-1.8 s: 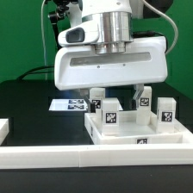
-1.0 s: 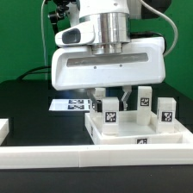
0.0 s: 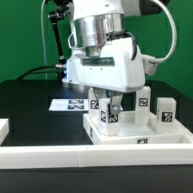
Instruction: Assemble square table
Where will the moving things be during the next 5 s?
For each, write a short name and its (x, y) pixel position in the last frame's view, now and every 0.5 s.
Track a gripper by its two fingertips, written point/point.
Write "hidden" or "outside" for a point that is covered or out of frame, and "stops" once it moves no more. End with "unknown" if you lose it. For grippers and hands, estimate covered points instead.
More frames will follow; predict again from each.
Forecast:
gripper: (105, 111)/(113, 113) (99, 109)/(121, 113) (93, 111)/(126, 112) (96, 112)/(131, 110) (91, 113)/(122, 109) (100, 112)/(114, 111) (100, 112)/(116, 111) (104, 112)/(116, 113) (105, 111)/(114, 114) (102, 110)/(121, 115) (95, 113)/(128, 113)

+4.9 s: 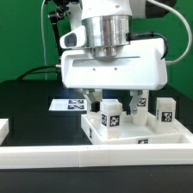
gripper: (96, 112)/(128, 114) (95, 114)/(130, 112) (93, 115)/(126, 112) (102, 114)/(116, 113) (102, 114)/(117, 113) (106, 113)/(118, 114) (109, 113)/(118, 116) (104, 112)/(123, 117) (96, 114)/(129, 116) (95, 114)/(130, 112) (98, 115)/(123, 112)

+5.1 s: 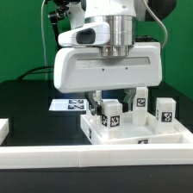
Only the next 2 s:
white table leg: (111, 121) (112, 121) (106, 121) (104, 121) (104, 121)
white square tabletop: (131, 129) (131, 129) (134, 132) stops
gripper: (98, 115)/(122, 112) (103, 114)/(118, 113) (101, 113)/(117, 114) (97, 113)/(113, 115) (92, 111)/(127, 113)

